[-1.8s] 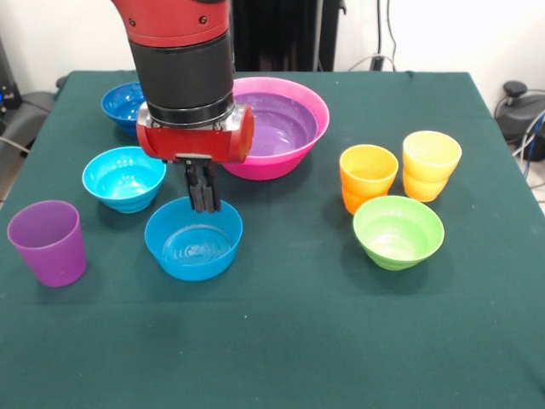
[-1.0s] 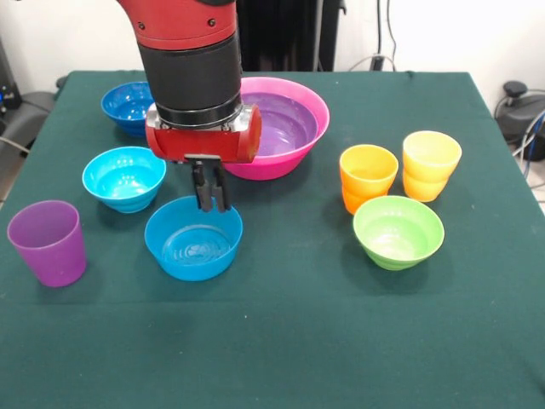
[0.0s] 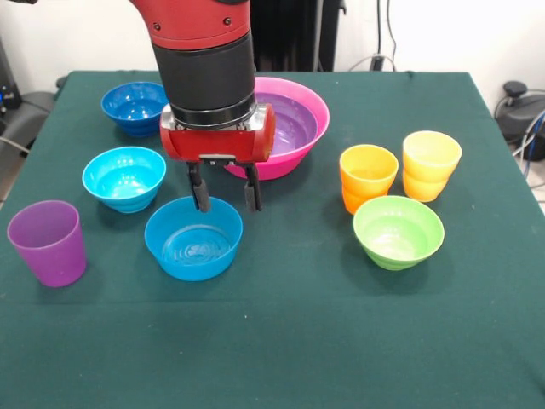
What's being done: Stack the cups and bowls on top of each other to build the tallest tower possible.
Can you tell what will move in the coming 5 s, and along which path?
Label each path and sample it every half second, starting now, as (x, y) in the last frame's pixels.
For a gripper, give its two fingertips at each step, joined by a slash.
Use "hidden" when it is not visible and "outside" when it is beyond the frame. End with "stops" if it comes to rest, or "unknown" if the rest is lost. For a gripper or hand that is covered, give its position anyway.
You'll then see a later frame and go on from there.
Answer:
gripper: (251, 212)/(213, 211) (252, 212)/(215, 211) (255, 213)/(218, 212) (263, 219)/(228, 218) (270, 223)/(236, 223) (269, 226)/(236, 226) (267, 237)/(236, 237) (266, 244)/(236, 243) (246, 247)/(242, 247) (243, 249)/(240, 249) (240, 251)/(238, 251)

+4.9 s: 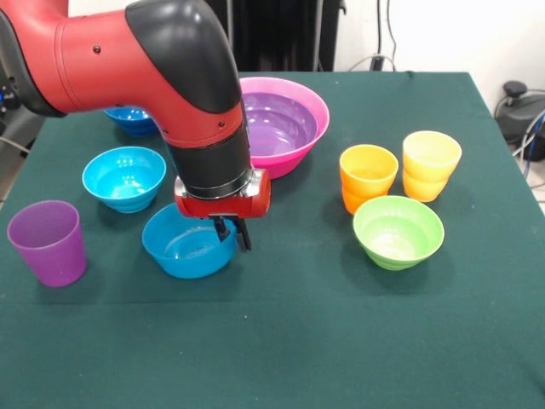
translucent blue bowl: (189, 239) (184, 239) (180, 237) (178, 229) (181, 221) (185, 184) (189, 141) (199, 124) (209, 99) (214, 87) (226, 81)
gripper: (241, 251)/(238, 251) (234, 248)/(234, 248) (233, 239)/(233, 239) (231, 235)/(231, 235) (235, 227)/(235, 227) (241, 186)/(241, 186) (251, 146)/(251, 146) (263, 129)/(263, 129) (270, 103)/(270, 103) (272, 91)/(272, 91) (282, 85)/(282, 85)

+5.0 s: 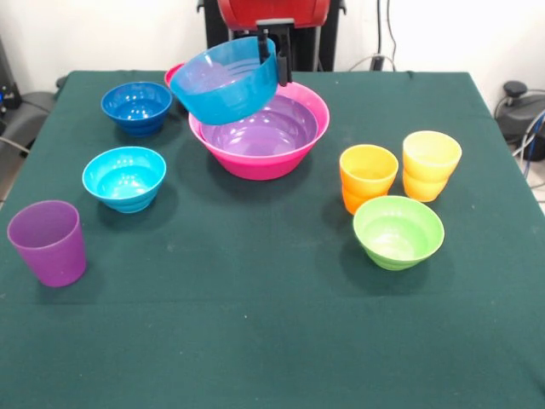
translucent blue bowl: (226, 81) (240, 83) (252, 86) (262, 88) (269, 86) (264, 79) (234, 76) (227, 79) (239, 88) (249, 106) (251, 115)
gripper: (282, 85)/(282, 85) (296, 85)/(296, 85) (305, 87)/(305, 87) (312, 90)/(312, 90) (319, 85)/(319, 85) (315, 78)/(315, 78) (279, 78)/(279, 78) (275, 80)/(275, 80) (287, 89)/(287, 89) (298, 108)/(298, 108) (296, 116)/(296, 116)

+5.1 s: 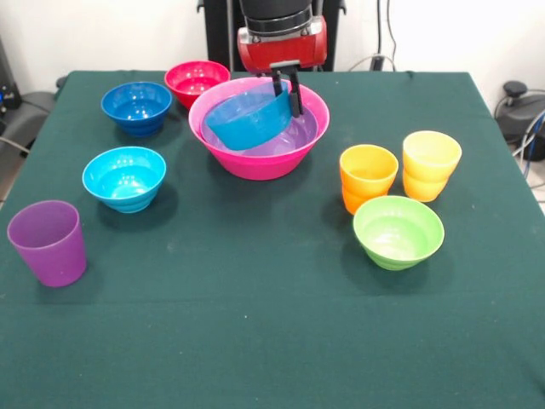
translucent blue bowl: (250, 116) (246, 115) (233, 103) (235, 98) (240, 94) (244, 89) (238, 81) (239, 82) (257, 95) (259, 110) (257, 112)
gripper: (295, 116)/(295, 116) (290, 116)/(290, 116) (277, 105)/(277, 105) (278, 98)/(278, 98) (286, 97)/(286, 97) (284, 89)/(284, 89) (279, 82)/(279, 82) (280, 83)/(280, 83) (295, 94)/(295, 94) (295, 103)/(295, 103) (293, 106)/(293, 106)

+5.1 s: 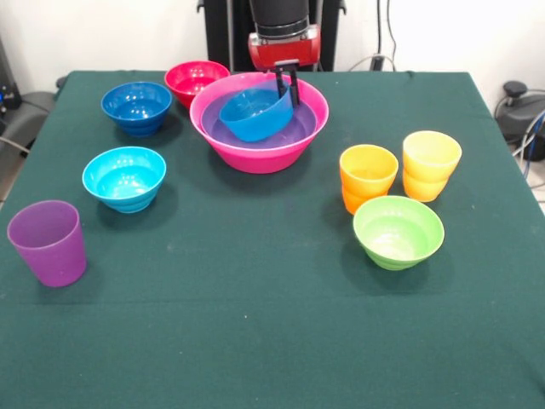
gripper: (293, 106)/(293, 106) (292, 106)/(292, 106) (296, 105)/(271, 108) (294, 106)/(268, 108) (298, 105)/(272, 108) (292, 103)/(266, 105) (281, 89)/(254, 89) (299, 57)/(269, 56) (336, 57)/(304, 58) (347, 85)/(315, 87) (337, 112)/(305, 112)

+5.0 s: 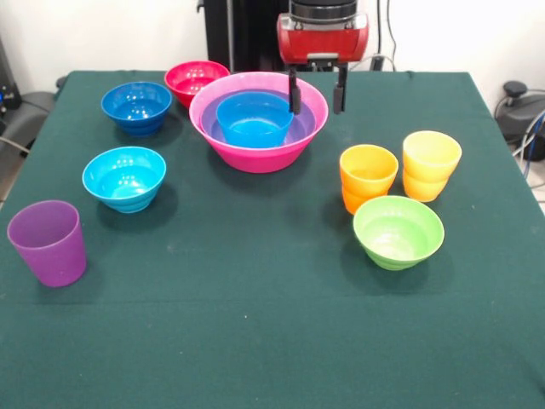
gripper: (337, 111)/(305, 112) (335, 121)/(303, 121) (335, 127)/(304, 127) (330, 127)/(299, 127) (323, 121)/(291, 120) (317, 130)/(284, 128) (324, 150)/(289, 148) (329, 161)/(294, 159) (330, 174)/(294, 172) (337, 188)/(301, 186) (357, 192)/(321, 191)

